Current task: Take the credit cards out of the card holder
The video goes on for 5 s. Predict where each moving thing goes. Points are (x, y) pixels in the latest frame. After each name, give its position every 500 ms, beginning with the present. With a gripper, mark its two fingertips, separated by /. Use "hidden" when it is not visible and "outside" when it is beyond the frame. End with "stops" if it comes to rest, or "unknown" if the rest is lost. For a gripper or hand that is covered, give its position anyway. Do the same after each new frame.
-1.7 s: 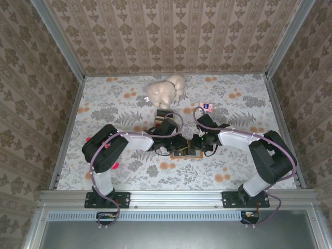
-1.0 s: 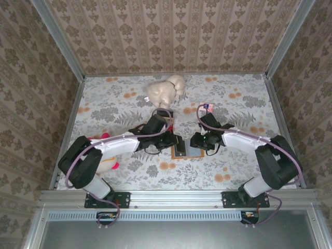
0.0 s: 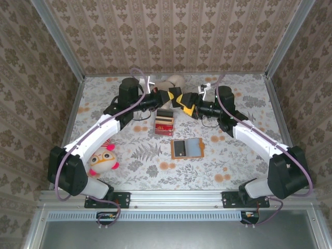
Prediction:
black credit card: (175, 97) (175, 100) (174, 102) (170, 102) (165, 102) (163, 109) (164, 112) stops
robot's left gripper: (172, 97)/(172, 97) (171, 101)/(171, 101) (163, 108)/(168, 104) (129, 128)/(144, 120) (120, 131)/(135, 123) (121, 133)/(136, 125) (122, 133)/(137, 125) (121, 133)/(136, 125) (122, 133)/(137, 126) (137, 137)/(153, 132) (155, 142)/(168, 139)
robot's right gripper: (177, 100)/(181, 108) (178, 100)/(178, 103) (179, 105)/(179, 105) (172, 101)/(172, 101) (166, 103)/(166, 102) (164, 109)/(164, 109) (166, 113)/(166, 112) (166, 113)/(167, 110) (166, 109)/(170, 102) (182, 127)/(190, 125) (183, 142)/(189, 144)

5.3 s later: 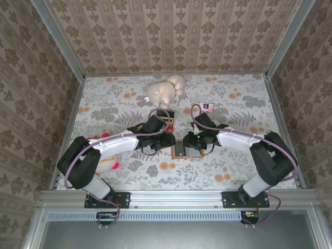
robot's left gripper: (166, 145)/(173, 143) (173, 145)/(174, 145) stops

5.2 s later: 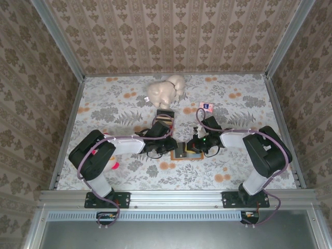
black credit card: (181, 150) (181, 150) (183, 150) (185, 148) (185, 140) (184, 127) (182, 117) (179, 114) (176, 112) (175, 109) (174, 106)
robot's left gripper: (173, 148)/(176, 147) (173, 148)/(174, 148) (173, 148)/(174, 148) (173, 148)/(174, 148) (173, 148)/(175, 148) (168, 132)/(177, 127) (171, 118)/(177, 114) (175, 111)/(176, 111) (174, 109)/(174, 109) (171, 109)/(172, 108) (140, 119)/(151, 113)
robot's right gripper: (186, 150)/(186, 150) (186, 150)/(188, 151) (183, 150)/(186, 151) (185, 150)/(185, 150) (194, 148)/(194, 148) (193, 134)/(193, 134) (186, 116)/(186, 116) (183, 114)/(183, 114) (178, 113)/(178, 115) (177, 113)/(177, 113) (176, 112)/(176, 112)

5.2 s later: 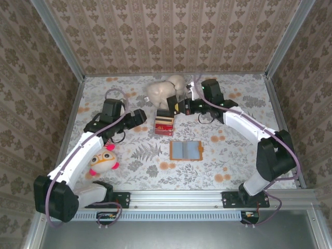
black credit card: (173, 105) (167, 107) (165, 110) stops
robot's left gripper: (127, 123)/(143, 116) (119, 127)/(136, 120) (119, 128)/(136, 122) (119, 128)/(136, 122) (121, 129)/(138, 123) (123, 129)/(139, 123) (125, 130)/(141, 124) (147, 137)/(160, 133) (166, 147)/(175, 145) (170, 149)/(175, 148) (172, 149)/(176, 148)
robot's right gripper: (176, 108)/(176, 108) (168, 105)/(168, 105) (168, 110)/(168, 110) (169, 112)/(169, 112) (168, 114)/(168, 113) (168, 113)/(168, 110) (170, 111)/(175, 104) (184, 131)/(194, 130) (188, 146)/(198, 149) (188, 148)/(196, 150) (188, 148)/(195, 150)

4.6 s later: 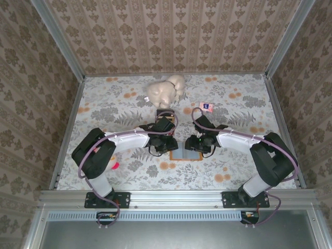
orange card holder: (186, 150) (186, 150) (186, 150) (190, 151) (193, 152) (193, 152) (193, 152) (193, 152) (193, 152) (195, 151) (198, 151)
robot's left gripper: (171, 150)/(175, 148) (172, 149)/(176, 148) (175, 149)/(178, 148) (179, 149)/(182, 148) (183, 148)/(185, 147) (184, 148)/(184, 148) (180, 146)/(182, 145) (178, 149)/(182, 147) (181, 149)/(184, 148) (185, 149)/(186, 149) (191, 148)/(191, 148)

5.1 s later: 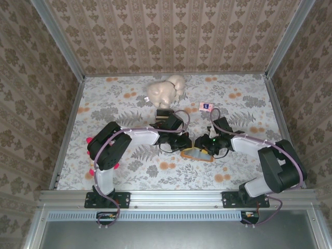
orange card holder: (198, 150) (202, 149) (202, 149) (202, 149) (202, 149) (199, 149) (190, 149) stops
robot's left gripper: (191, 148)/(191, 148) (193, 150)/(196, 149) (205, 146)/(210, 145) (192, 145)/(197, 144) (166, 141)/(176, 138) (156, 143)/(171, 139) (155, 144)/(170, 140) (163, 142)/(171, 139) (176, 150)/(177, 150) (177, 151)/(177, 151) (176, 146)/(180, 145)
robot's right gripper: (195, 146)/(200, 150) (197, 137)/(203, 141) (211, 138)/(218, 143) (206, 145)/(213, 148) (188, 148)/(203, 147) (190, 151)/(200, 150) (181, 150)/(189, 150) (182, 149)/(188, 150) (182, 150)/(188, 150) (192, 148)/(201, 148) (195, 140)/(204, 141)

